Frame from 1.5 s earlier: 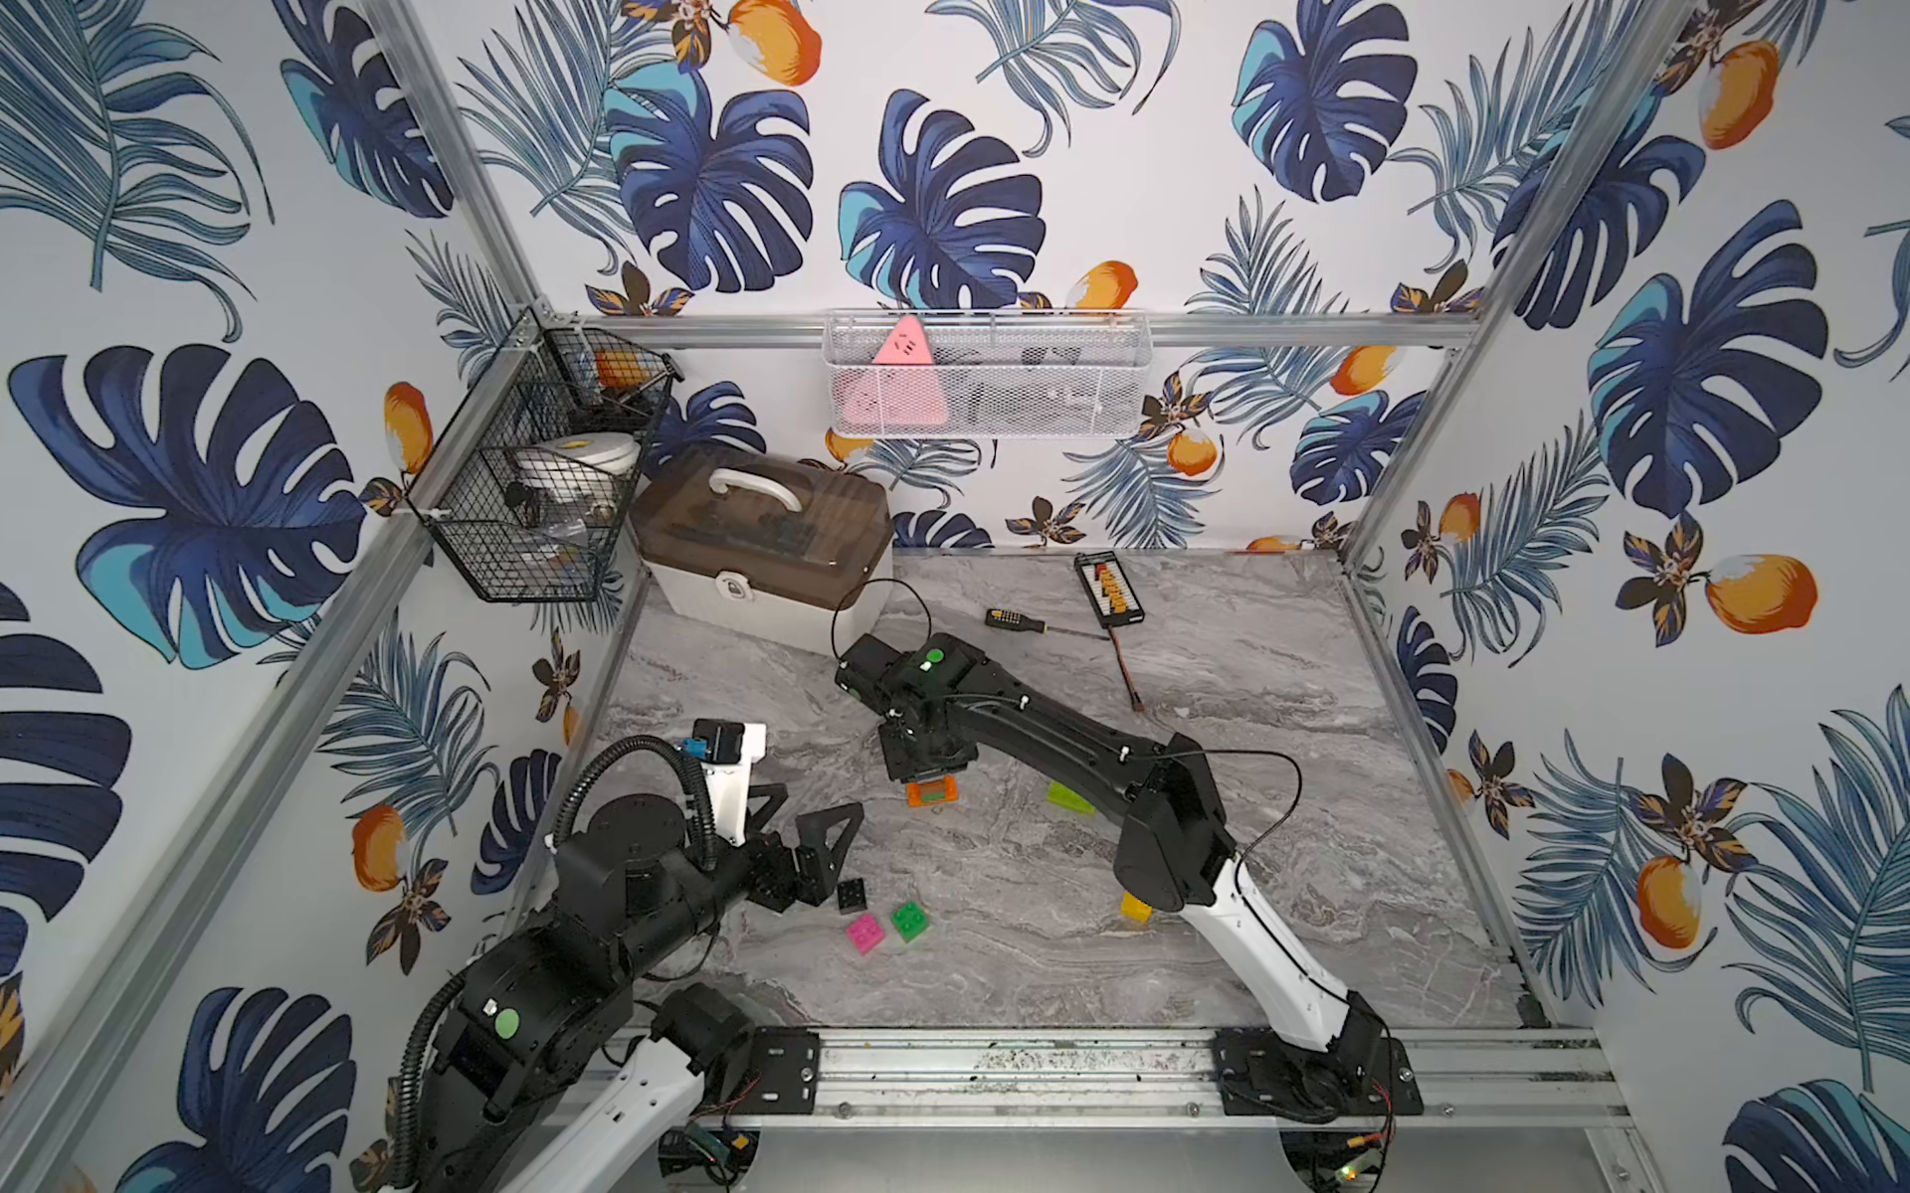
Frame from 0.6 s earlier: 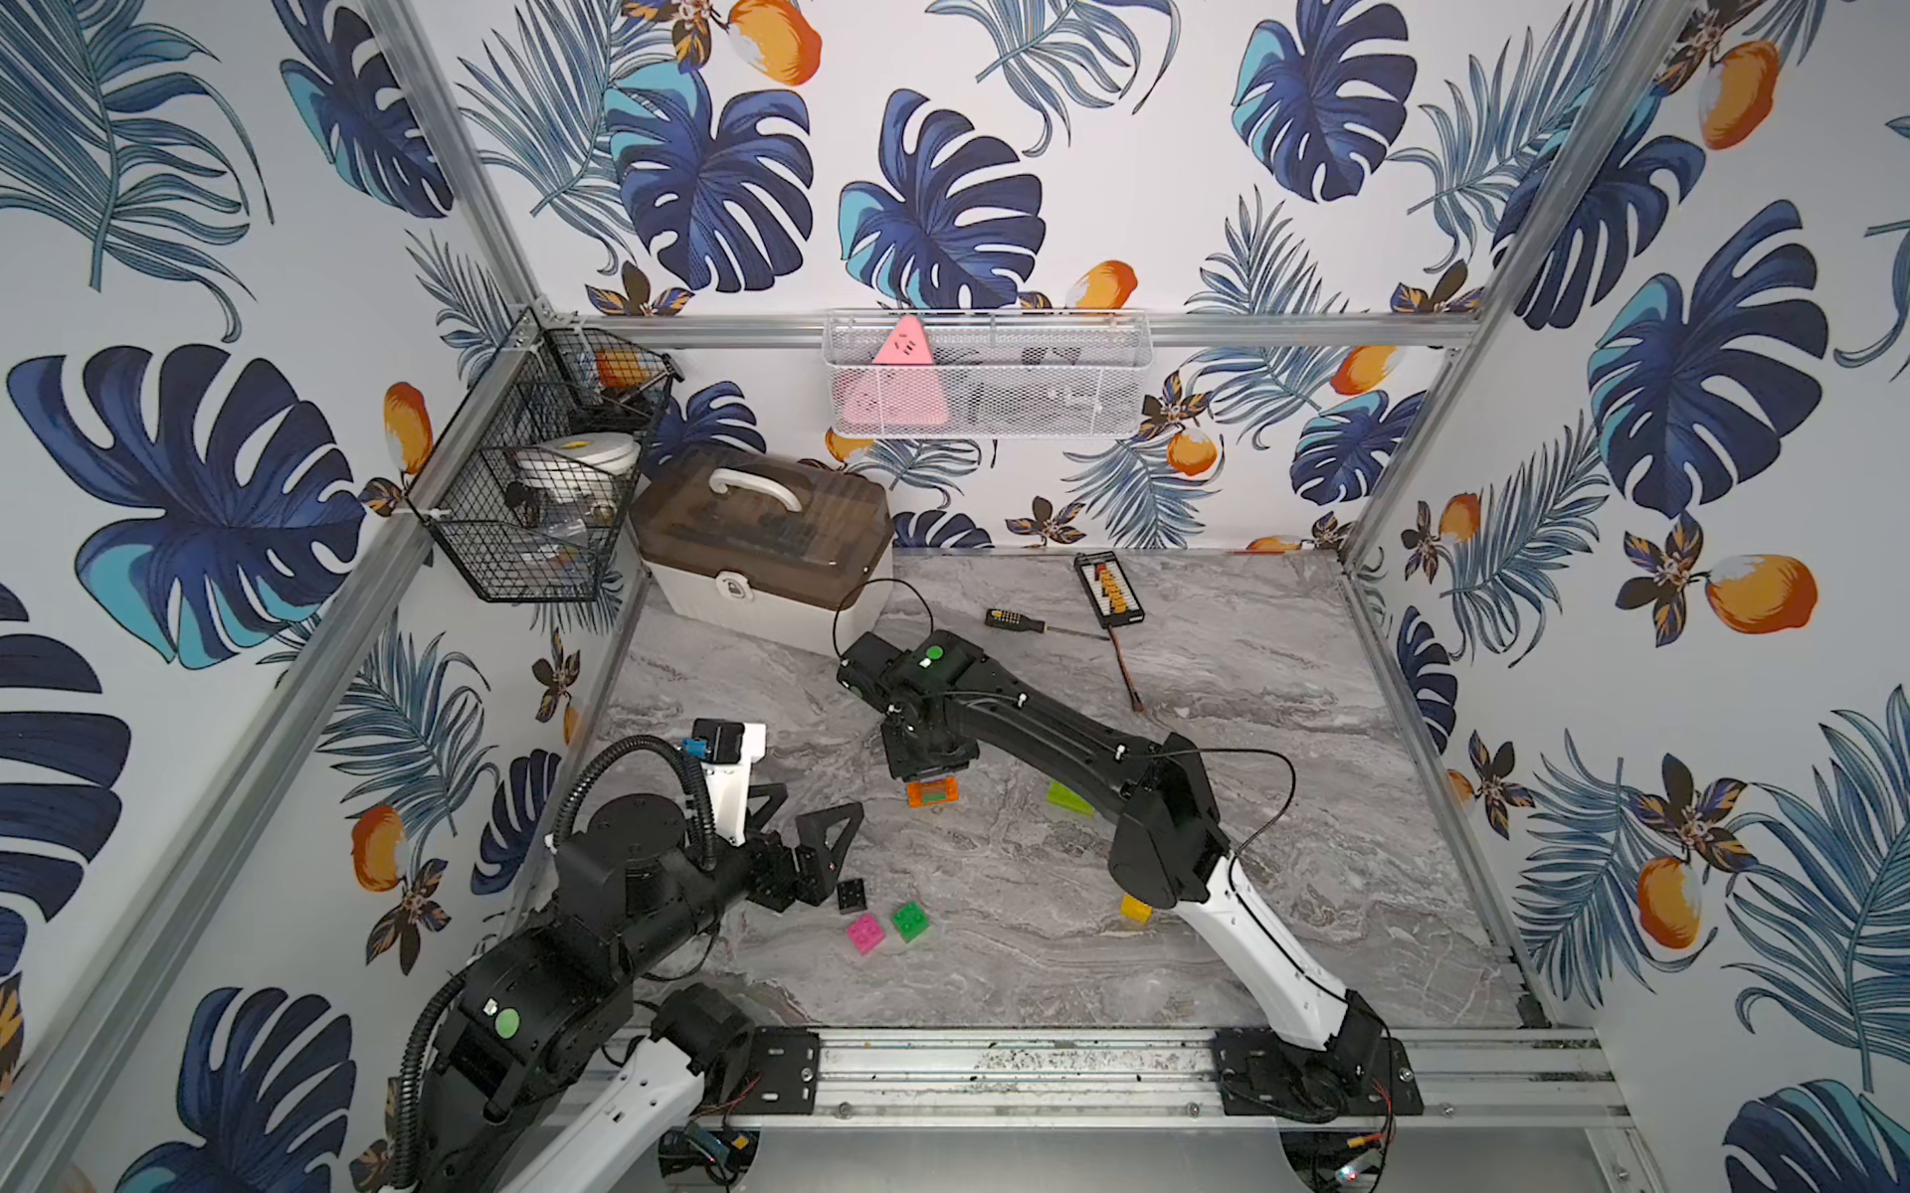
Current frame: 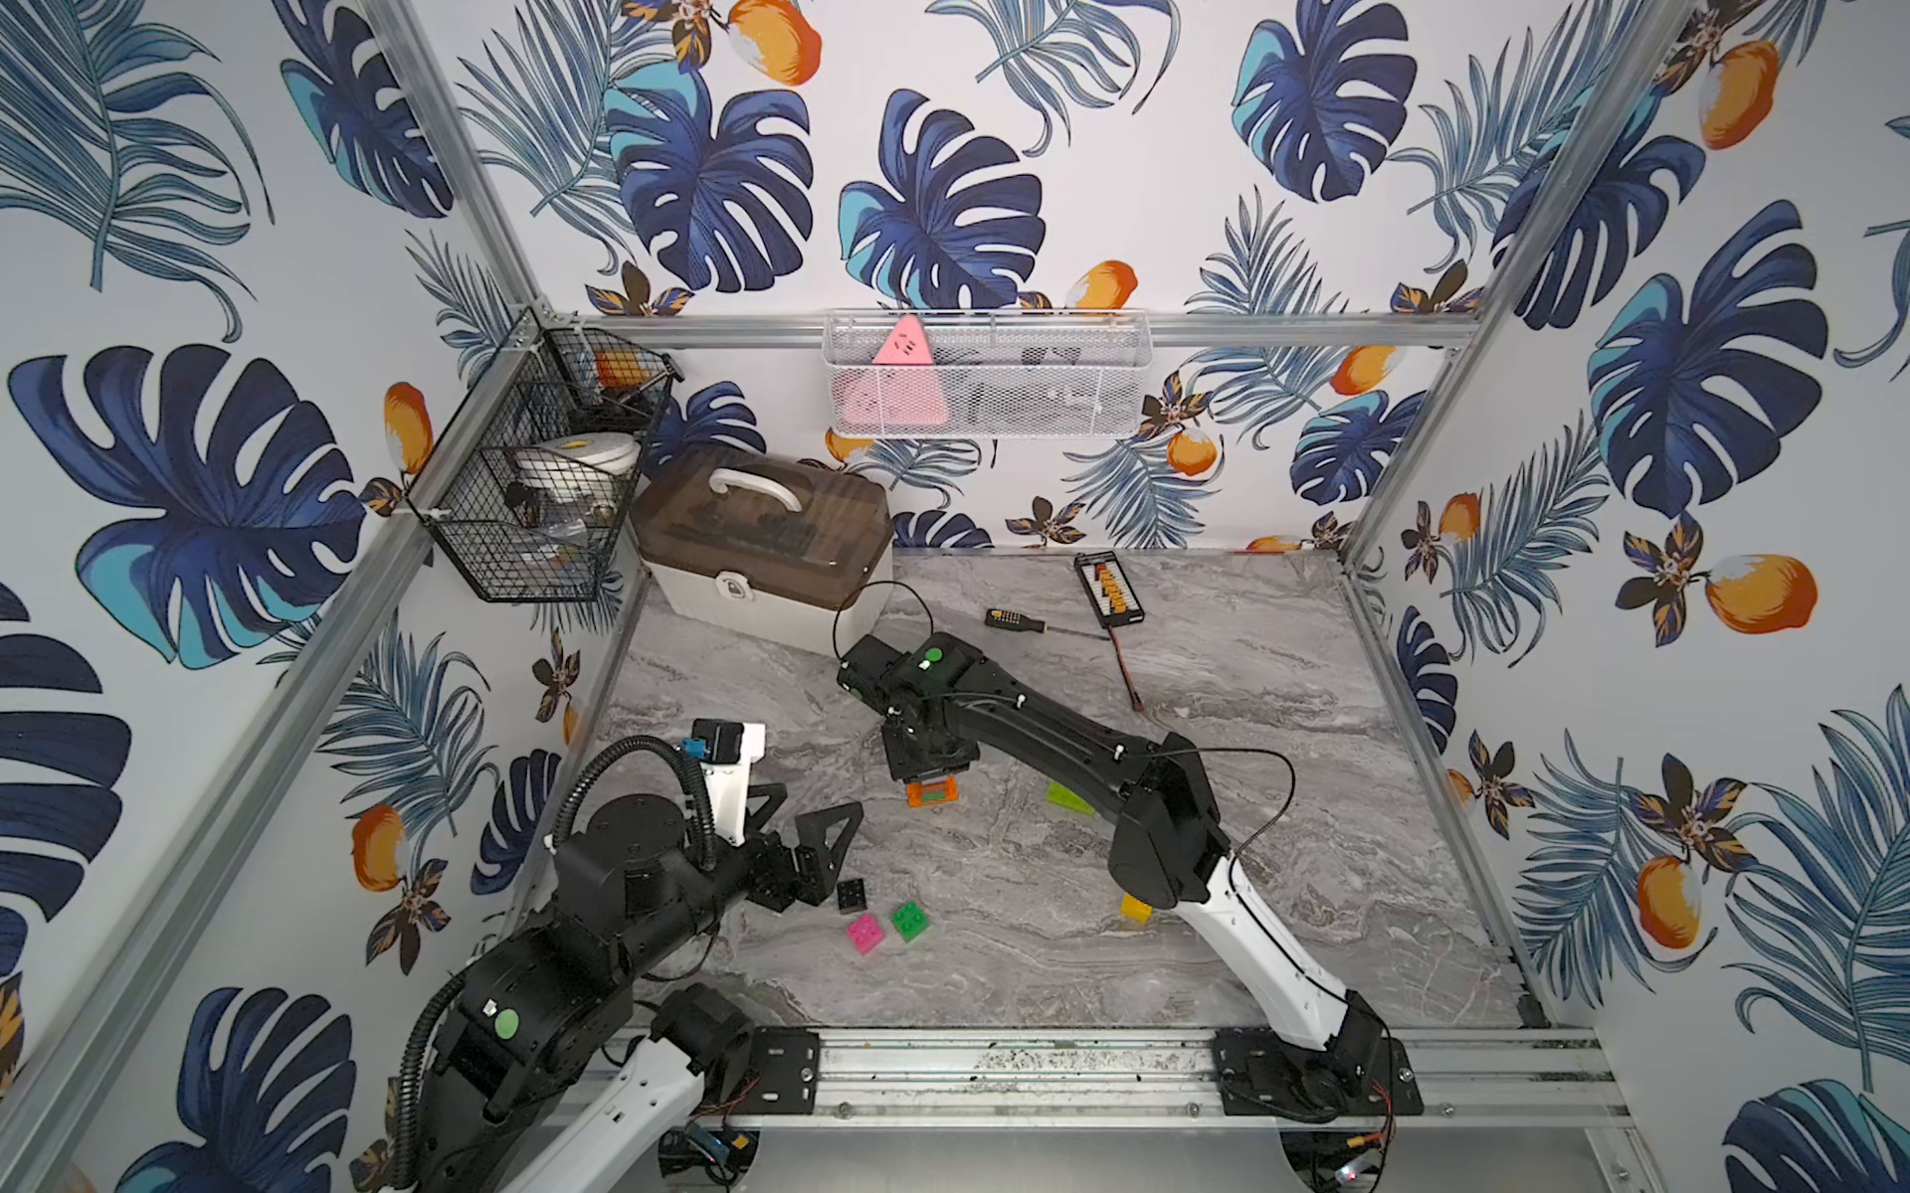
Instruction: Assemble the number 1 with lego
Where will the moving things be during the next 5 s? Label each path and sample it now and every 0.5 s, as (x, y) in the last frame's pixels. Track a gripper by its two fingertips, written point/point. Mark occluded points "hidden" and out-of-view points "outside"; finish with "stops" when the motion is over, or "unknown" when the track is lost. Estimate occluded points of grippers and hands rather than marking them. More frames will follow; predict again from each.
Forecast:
robot's right gripper: (919, 771)/(944, 765) (917, 773)/(942, 767) (916, 777)/(941, 771) (915, 773)/(940, 767) (916, 769)/(940, 763) (914, 770)/(938, 763) (924, 774)/(949, 768) (921, 786)/(967, 780) (902, 752)/(967, 748) (993, 749)/(1059, 750) (1131, 863)/(1197, 878)

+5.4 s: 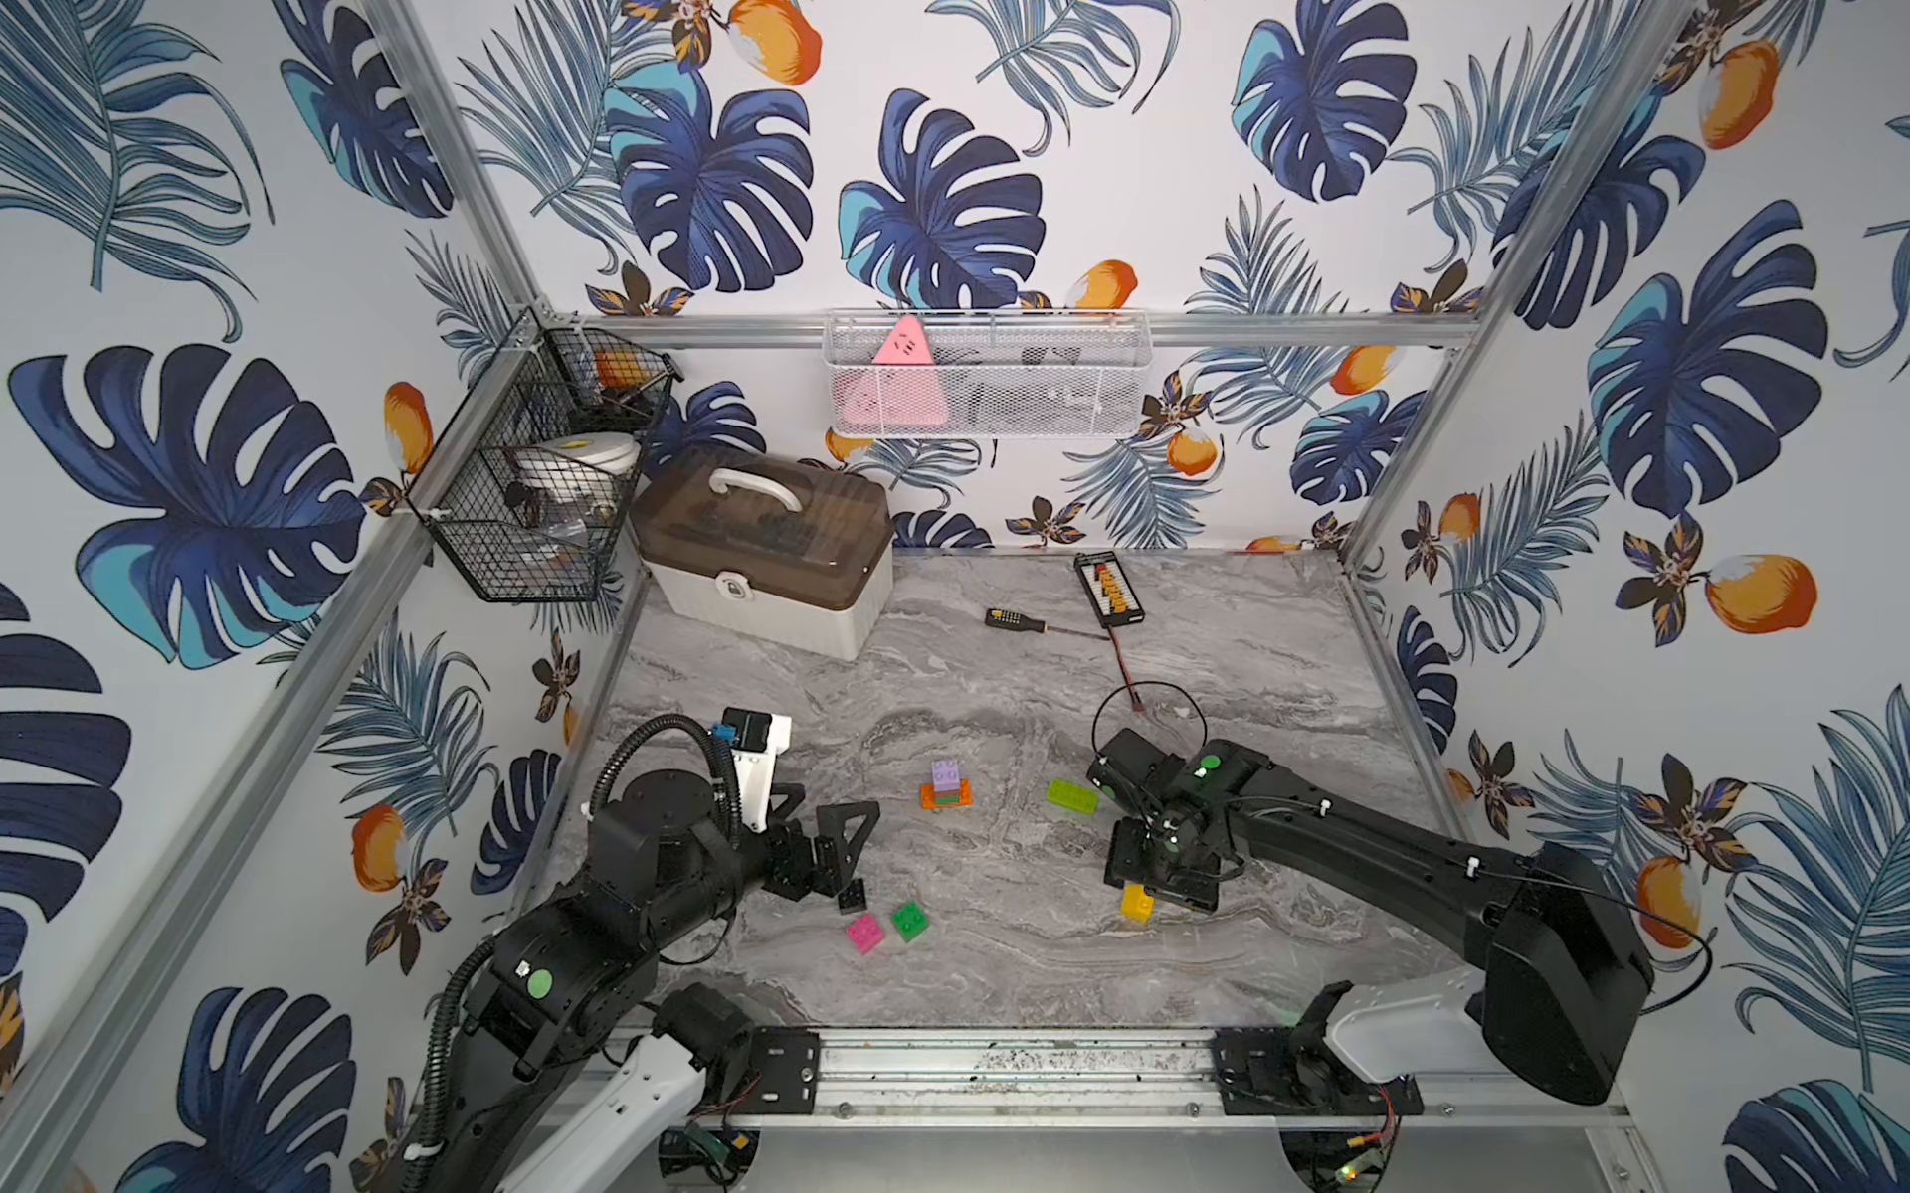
robot's right gripper: (1119, 883)/(1177, 900) (1120, 895)/(1162, 908) (1116, 898)/(1155, 909) (1119, 899)/(1152, 907) (1114, 886)/(1140, 892) (1034, 809)/(1061, 809) (956, 755)/(981, 750) (931, 760)/(956, 755) stops

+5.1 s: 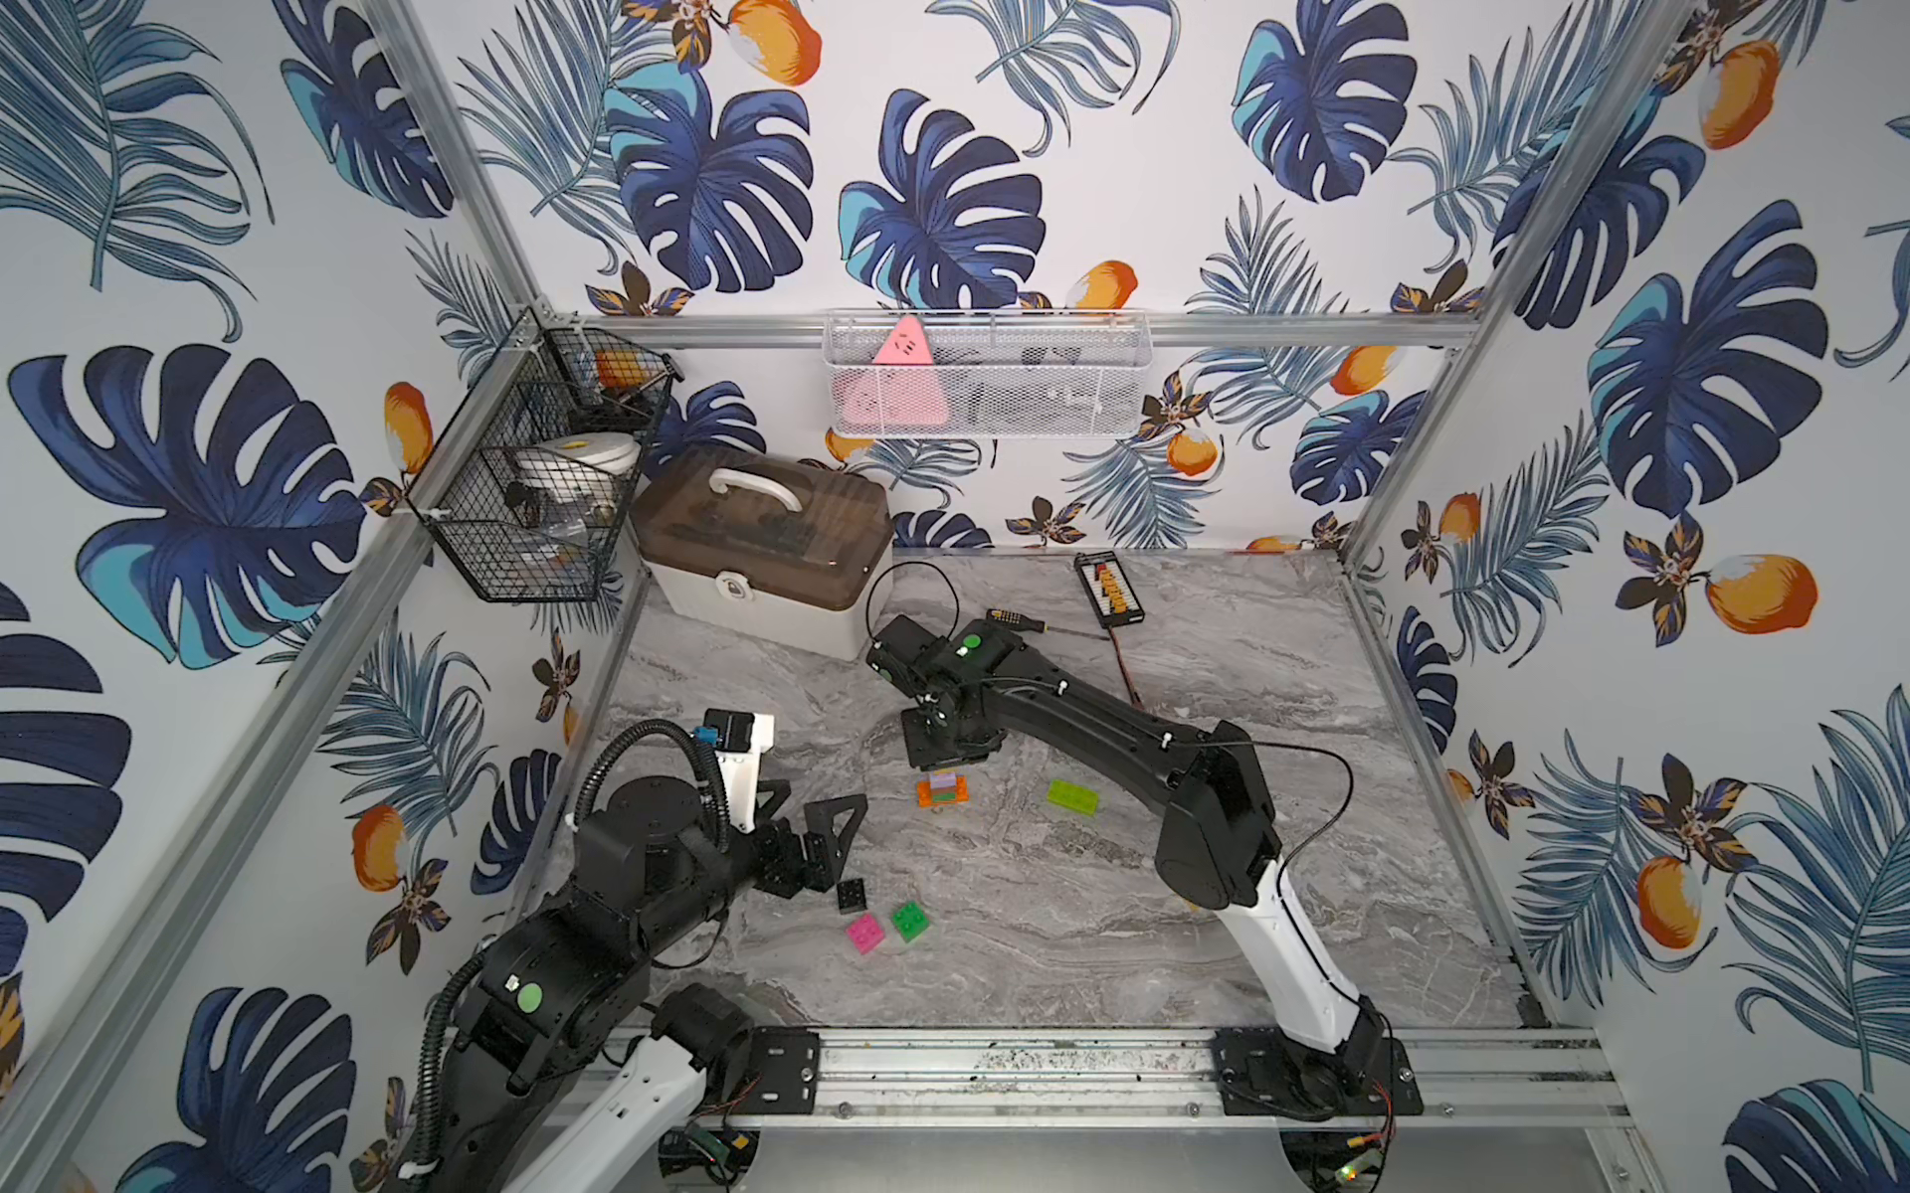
robot's left gripper: (790, 786)/(866, 802) (789, 786)/(865, 802) (787, 785)/(863, 802) (786, 785)/(862, 802) (785, 785)/(862, 802) (785, 785)/(862, 802) (786, 785)/(862, 801) (786, 785)/(862, 801) (784, 786)/(859, 802) (785, 786)/(860, 802) (837, 792)/(908, 801)
robot's right gripper: (930, 759)/(955, 755) (927, 759)/(952, 755) (927, 761)/(952, 756) (927, 767)/(951, 762) (926, 766)/(951, 762) (927, 768)/(952, 764) (929, 772)/(954, 769) (929, 774)/(954, 770) (929, 772)/(960, 771) (924, 753)/(983, 750) (1038, 771)/(1097, 771)

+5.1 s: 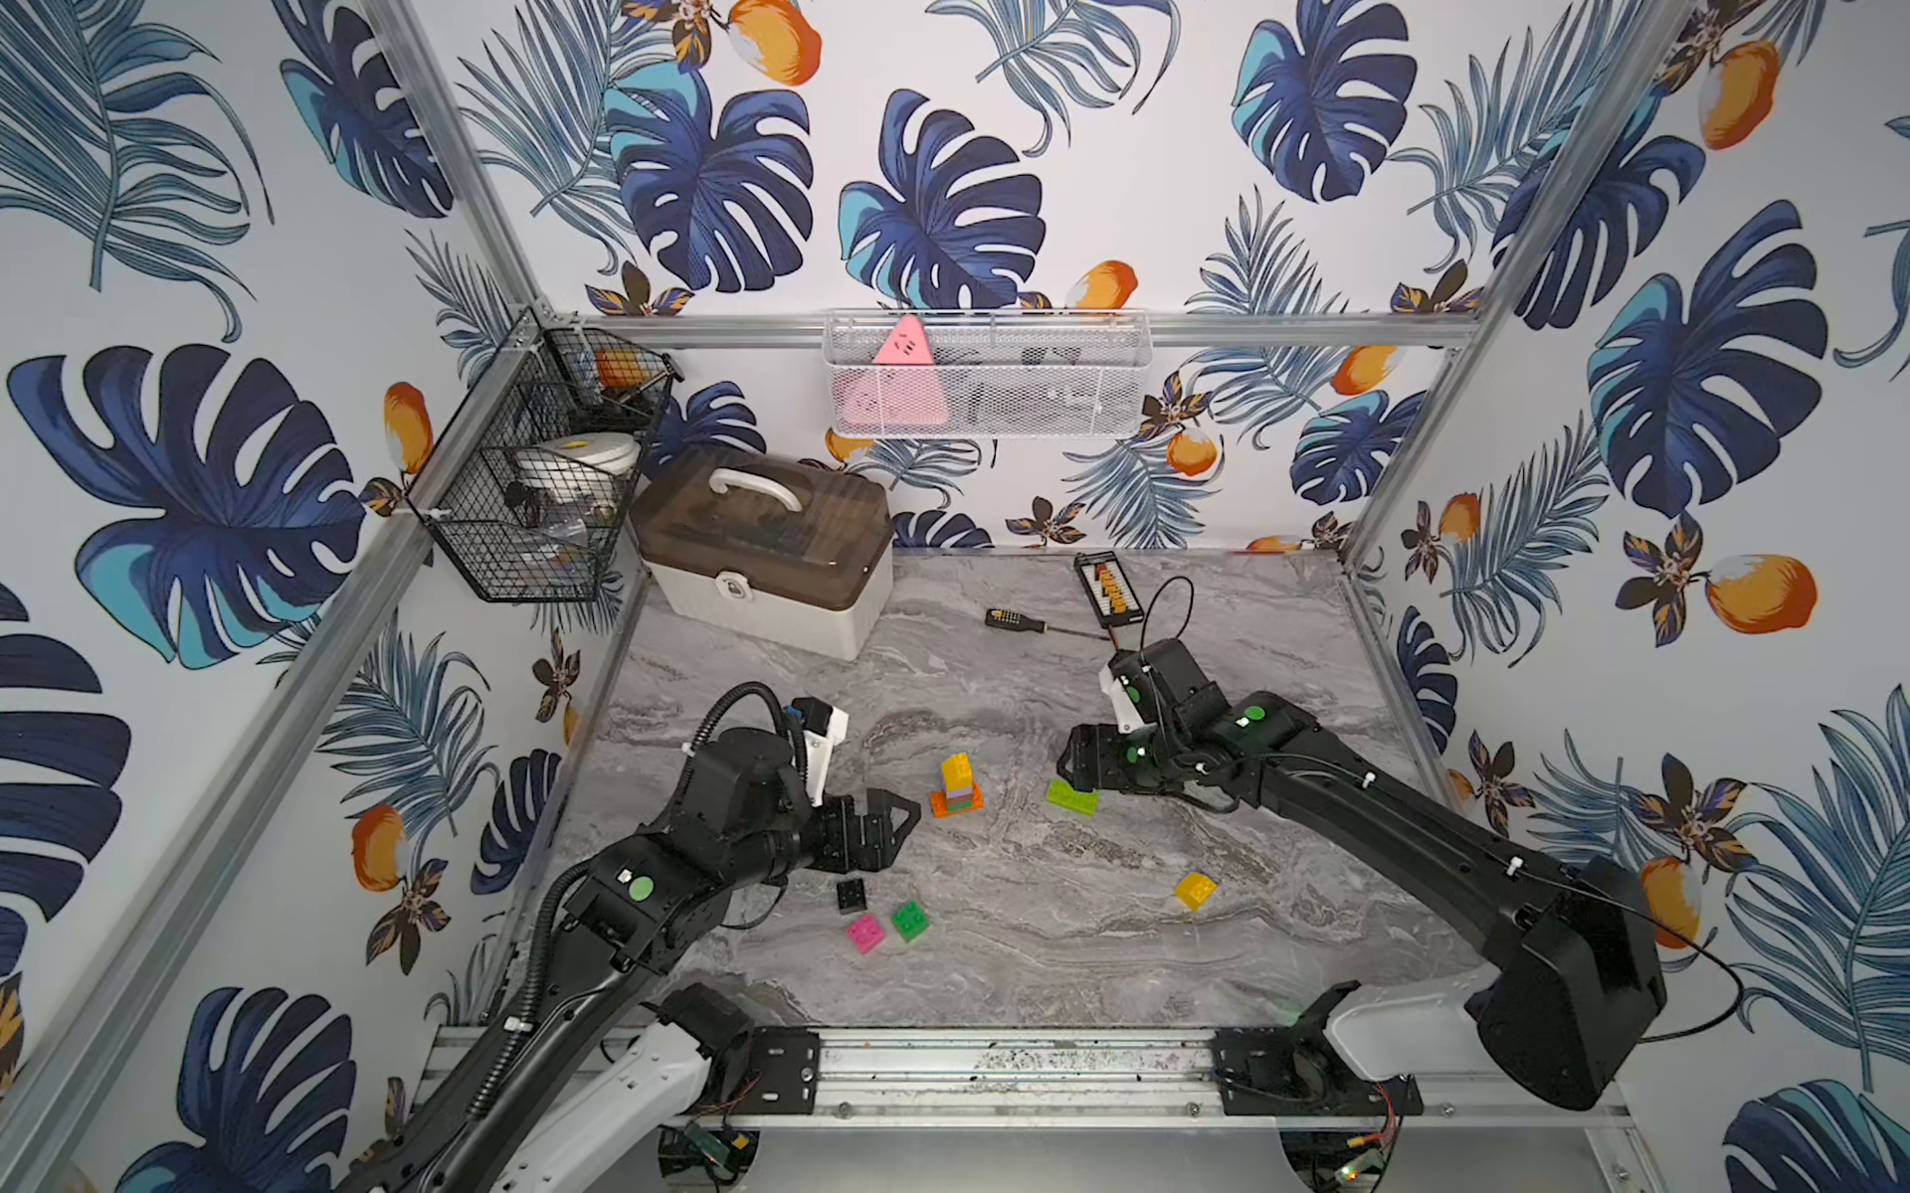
long lime lego brick: (1071, 796) (1071, 796) (1071, 796) (1071, 796) (1074, 801) (1075, 827) (1077, 838) hidden hidden hidden hidden
robot's left gripper: (850, 806)/(919, 812) (858, 868)/(932, 869) (830, 880)/(902, 871) (831, 889)/(900, 881) (834, 888)/(901, 883) (834, 890)/(902, 883) (833, 886)/(900, 879) (743, 795)/(819, 797) (692, 815)/(777, 826) stops
robot's right gripper: (1056, 769)/(1112, 774) (1065, 814)/(1114, 817) (1063, 798)/(1128, 816) (1041, 784)/(1107, 807) (1052, 790)/(1103, 806) (1050, 823)/(1099, 832) (1033, 815)/(1104, 816) (935, 924)/(991, 888) (910, 940)/(945, 906) (899, 940)/(934, 906) (894, 936)/(925, 908)

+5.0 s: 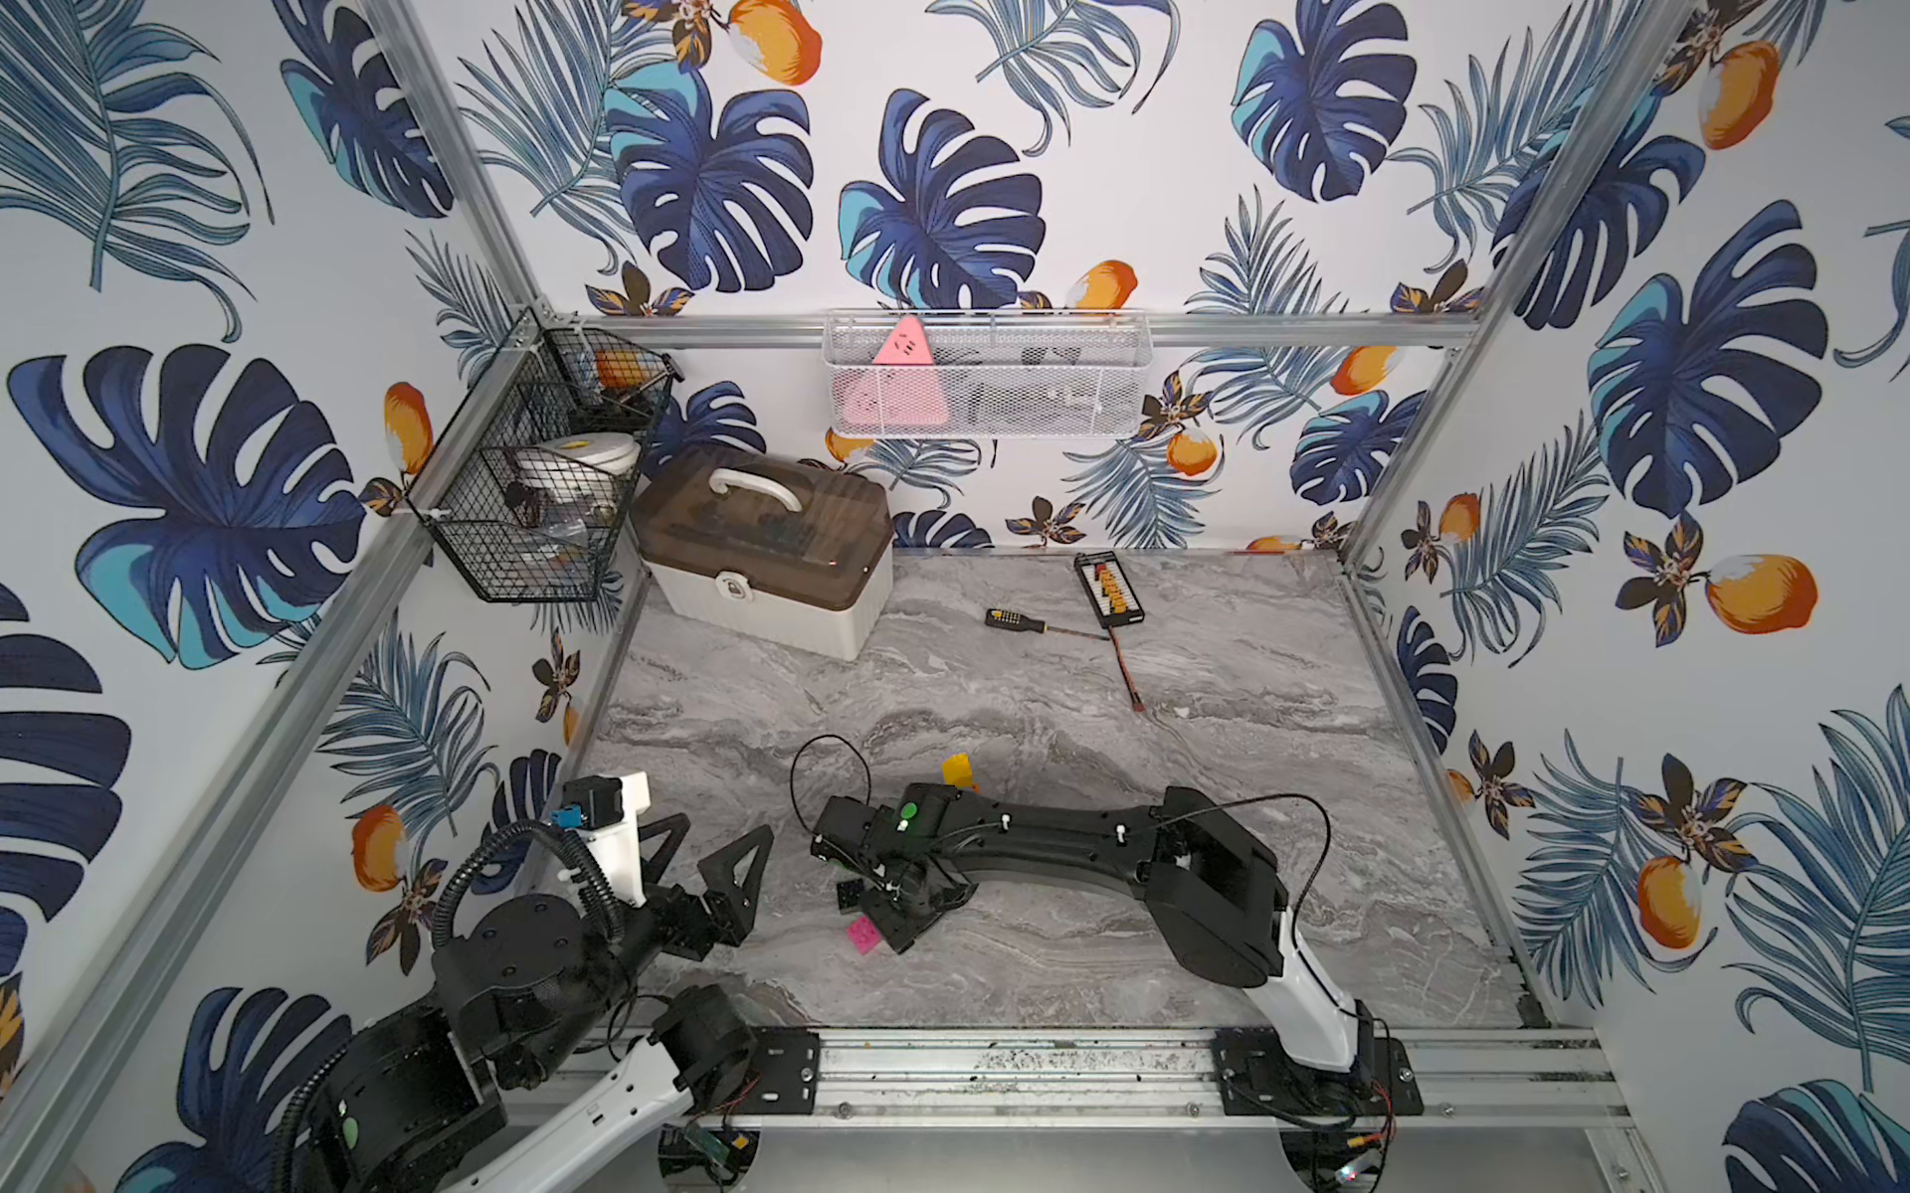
robot's left gripper: (690, 819)/(772, 832) (688, 819)/(771, 832) (684, 820)/(766, 834) (685, 820)/(767, 834) (780, 801)/(861, 832) (847, 811)/(921, 850) (837, 853)/(916, 862) (829, 890)/(903, 885) stops
robot's right gripper: (894, 936)/(925, 908) (897, 934)/(925, 911) (900, 931)/(925, 912) (916, 928)/(940, 912) (1006, 853)/(1034, 849) (1078, 806)/(1106, 809) (1069, 814)/(1095, 817) (1070, 834)/(1096, 837) stops

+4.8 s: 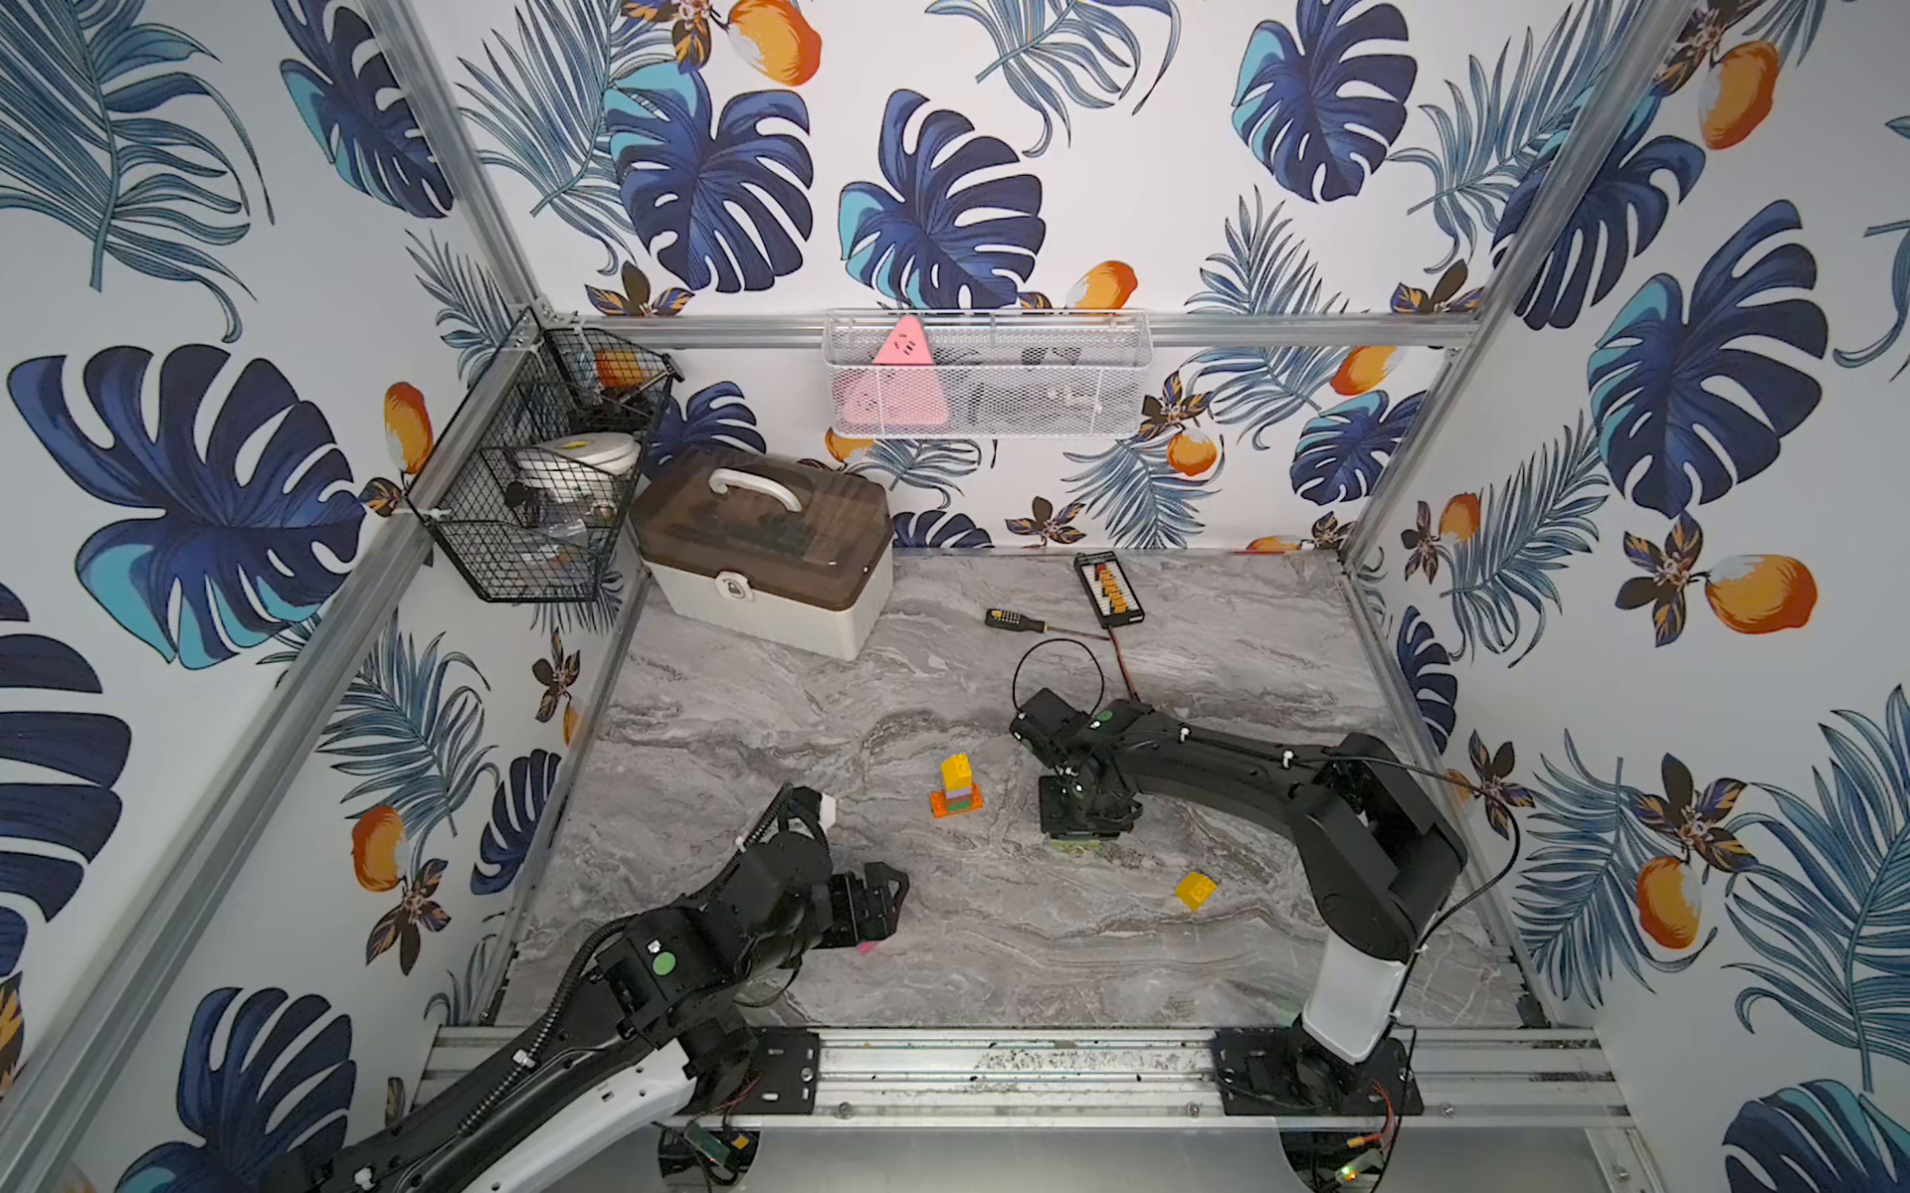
robot's left gripper: (837, 889)/(908, 883) (838, 889)/(910, 883) (821, 896)/(893, 883) (819, 889)/(885, 878) (833, 895)/(879, 887) (843, 896)/(879, 891) (870, 888)/(899, 886) (997, 868)/(1027, 871) (1081, 826)/(1109, 829) (1066, 810)/(1093, 814) (1064, 809)/(1092, 813)
robot's right gripper: (1063, 835)/(1089, 835) (1058, 828)/(1086, 828) (1046, 798)/(1091, 799) (1104, 761)/(1156, 767) (1128, 770)/(1180, 777) (1135, 772)/(1188, 779) (1156, 758)/(1238, 774) (1186, 789)/(1269, 814) (1219, 792)/(1302, 829) stops

